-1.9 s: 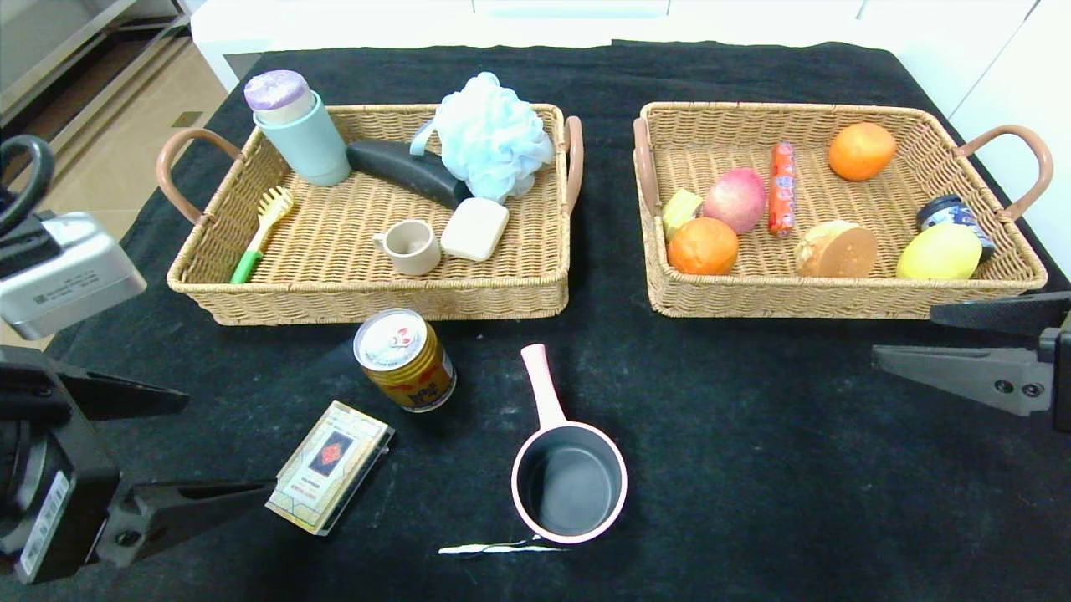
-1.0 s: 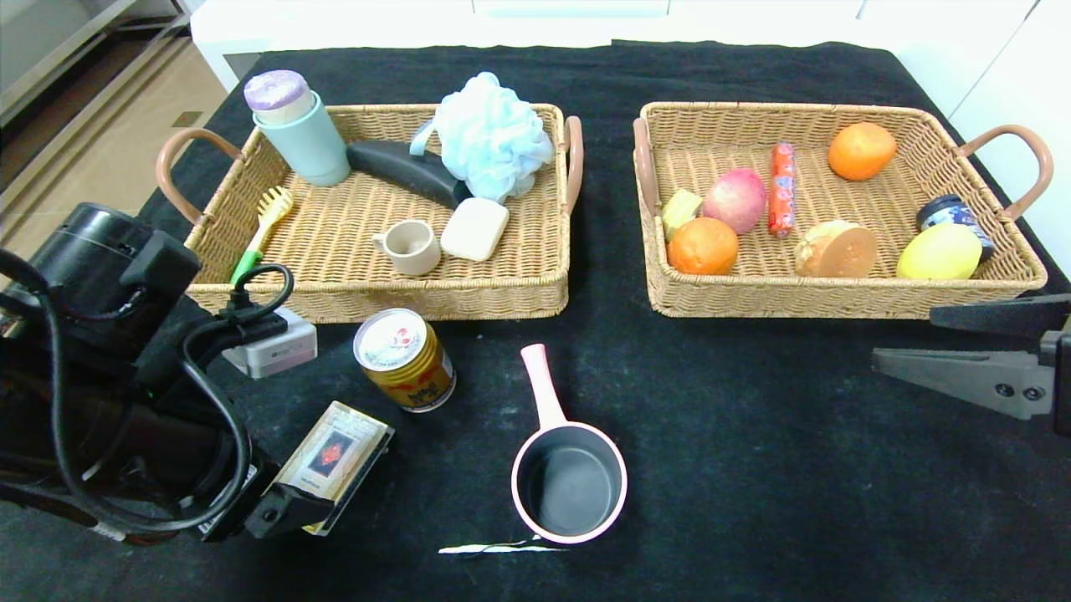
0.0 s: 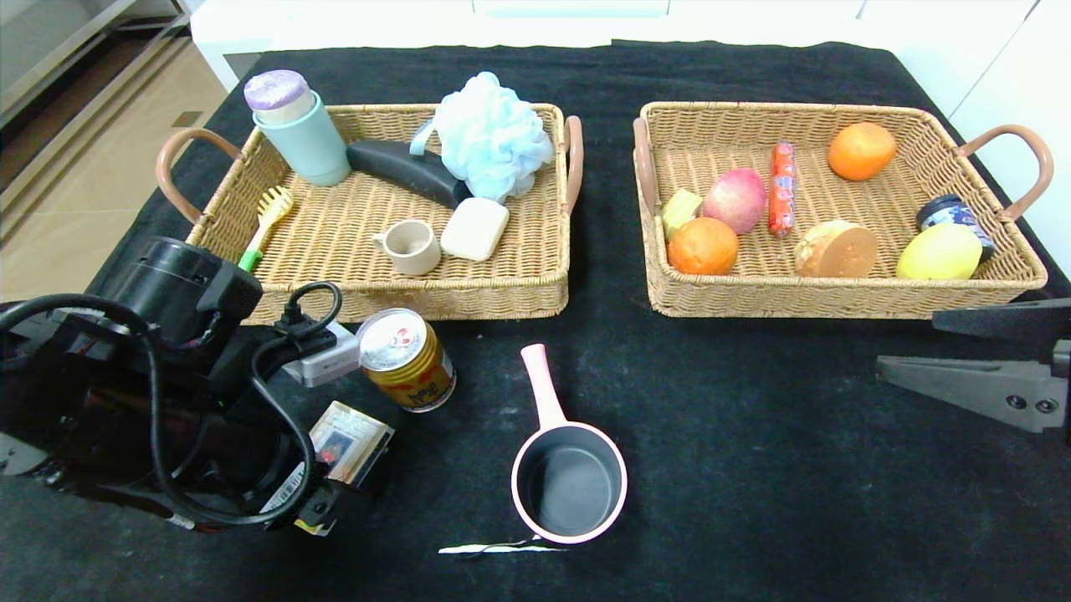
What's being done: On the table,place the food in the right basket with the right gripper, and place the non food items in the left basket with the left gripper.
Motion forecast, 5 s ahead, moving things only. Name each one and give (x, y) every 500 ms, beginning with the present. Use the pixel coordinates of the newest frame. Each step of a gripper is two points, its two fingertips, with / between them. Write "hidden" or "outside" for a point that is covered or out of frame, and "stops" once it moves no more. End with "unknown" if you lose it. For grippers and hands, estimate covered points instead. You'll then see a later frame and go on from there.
card box: (331, 467) (331, 464) (330, 462) (312, 456) (282, 445) (263, 379) (304, 259) (382, 170) (432, 163) (459, 191) (468, 205)
left gripper: (348, 500)/(281, 445) (350, 494)/(289, 446) (352, 487)/(298, 446) (337, 481)/(280, 436) (309, 474)/(245, 418) (297, 408)/(231, 349) (344, 286)/(283, 235) (424, 190)/(367, 150) (472, 179)/(413, 143) (487, 188)/(431, 152) (483, 204)/(439, 161)

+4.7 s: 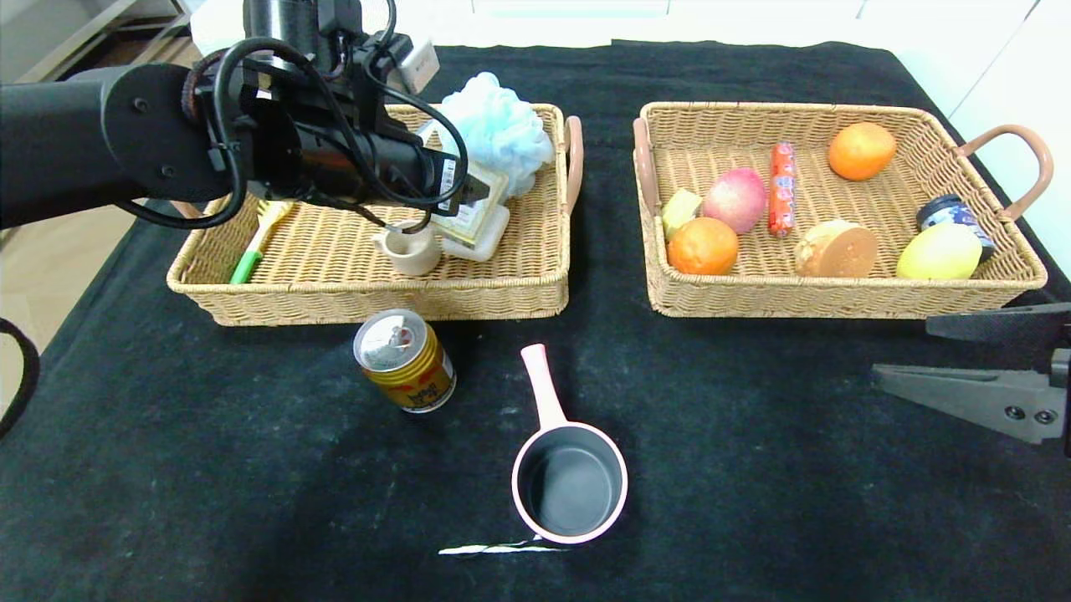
left gripper: (490, 191)/(435, 154) (480, 211)/(441, 164) (470, 231)/(446, 174) (459, 254)/(447, 188) (438, 324)/(381, 250) (446, 357)/(378, 288) (452, 365)/(383, 297) (456, 370)/(385, 303) (457, 370)/(385, 309) (449, 366)/(385, 318) (446, 361)/(385, 323)

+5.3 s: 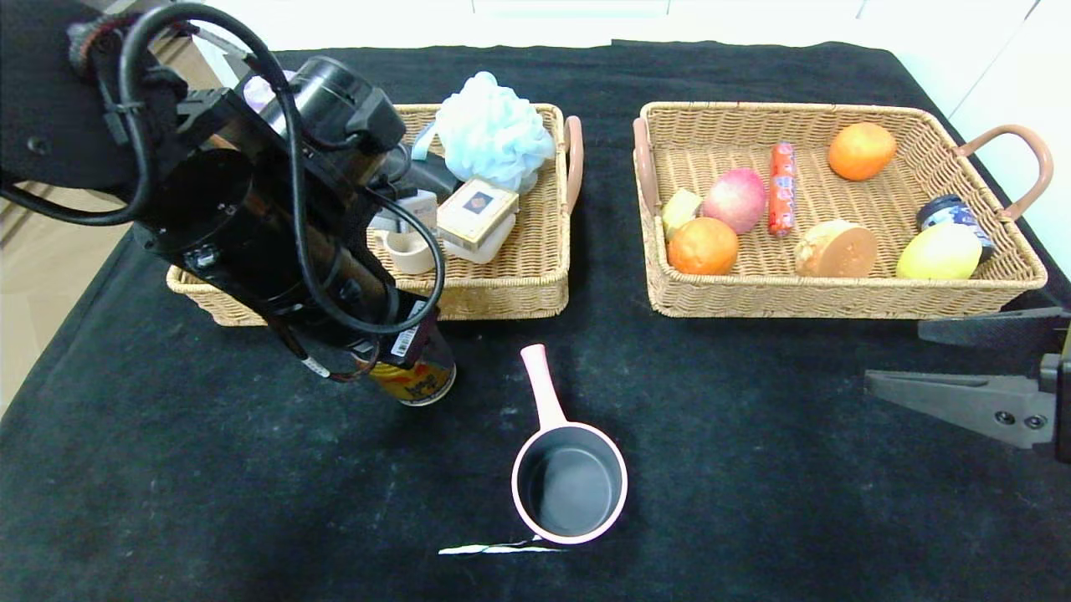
gold drink can: (407, 353) (416, 311) (488, 290) (581, 315) (630, 326) (650, 339) (664, 355) (668, 368) stops
left gripper: (449, 358)/(385, 319) (463, 321)/(393, 277) (539, 302)/(465, 255) (635, 312)/(559, 282) (677, 320)/(606, 291) (695, 332)/(627, 304) (712, 343)/(638, 308) (725, 335)/(635, 280) (722, 302)/(628, 241) (617, 368)/(523, 292) (537, 438)/(437, 357)

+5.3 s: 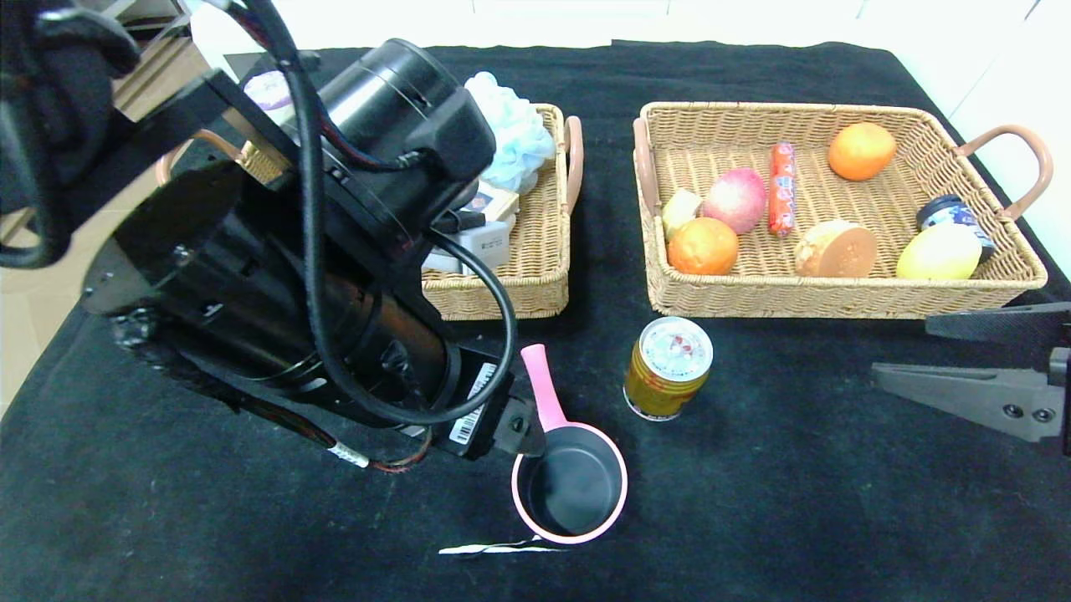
small pink saucepan: (566, 465) (566, 465) (566, 465) (565, 465) (560, 466) (545, 465) (521, 419) (494, 362) (457, 301) (376, 217) (321, 155)
left gripper: (546, 451)/(435, 385) (558, 480)/(448, 428) (568, 490)/(461, 449) (566, 489)/(466, 453) (549, 486)/(481, 461) (527, 479)/(497, 467) (499, 437)/(476, 426) (470, 385)/(446, 373) (432, 326)/(407, 314) (353, 227)/(333, 213) (296, 162)/(281, 149)

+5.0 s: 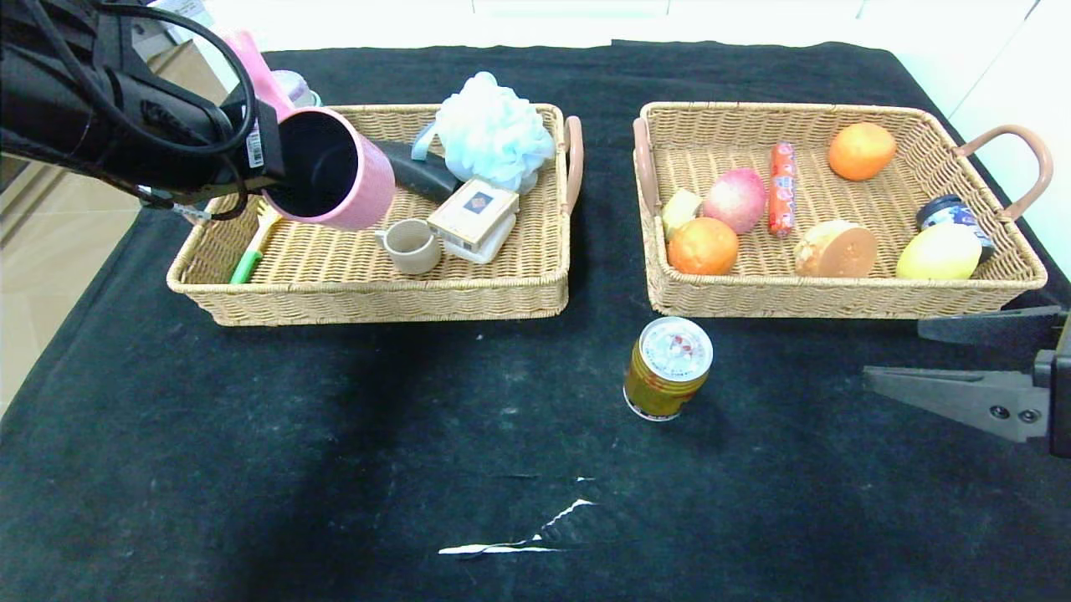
small pink saucepan: (321, 155) (329, 193) (337, 231) (340, 246) stops
left gripper: (296, 162)/(281, 149) (315, 173)/(283, 137) (334, 183)/(284, 125) (340, 181)/(279, 116) (351, 226)/(276, 163) (369, 305)/(282, 251) (374, 378)/(287, 318) (364, 419)/(285, 334) stops
right gripper: (862, 375)/(917, 328) (860, 375)/(916, 328) (859, 375)/(914, 328) (857, 373)/(913, 327) (850, 375)/(906, 328) (845, 376)/(902, 329) (843, 378)/(900, 331) (834, 387)/(890, 336) (817, 410)/(871, 346) (799, 433)/(851, 356) (726, 451)/(786, 368)

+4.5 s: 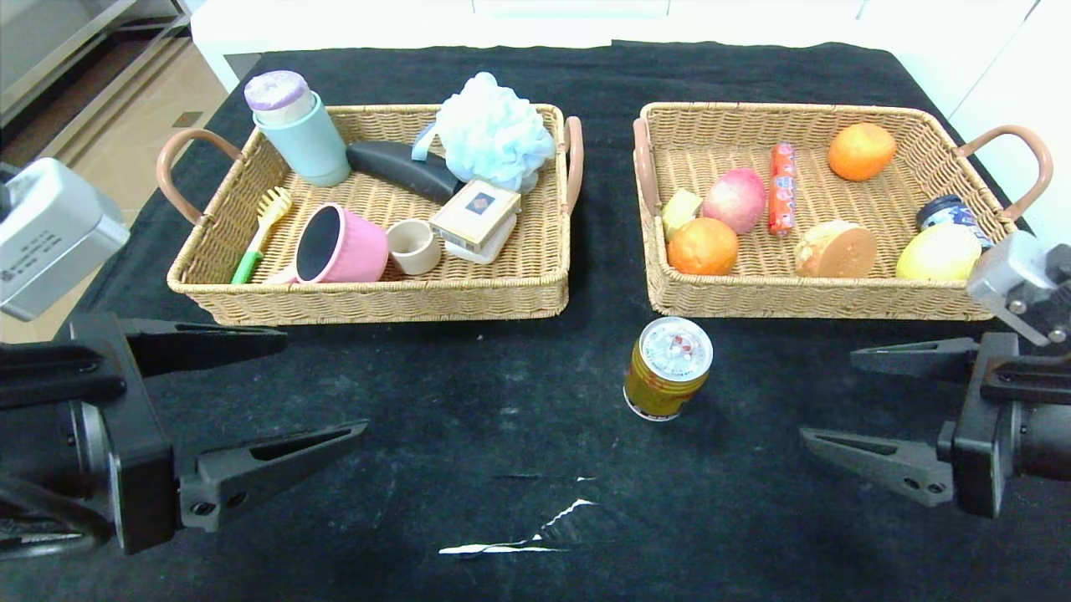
gold drink can: (668, 368) (668, 368) (668, 368) (667, 368) (666, 368) (659, 369) (658, 371) (662, 369) (688, 315) (720, 249) (757, 183)
right gripper: (798, 435)/(850, 356) (721, 452)/(781, 369) (661, 439)/(724, 358) (632, 417)/(694, 344) (607, 395)/(669, 330) (602, 383)/(652, 335) (602, 383)/(649, 338) (605, 380)/(653, 335) (629, 325)/(678, 282) (659, 258)/(707, 217) (695, 189)/(742, 152)

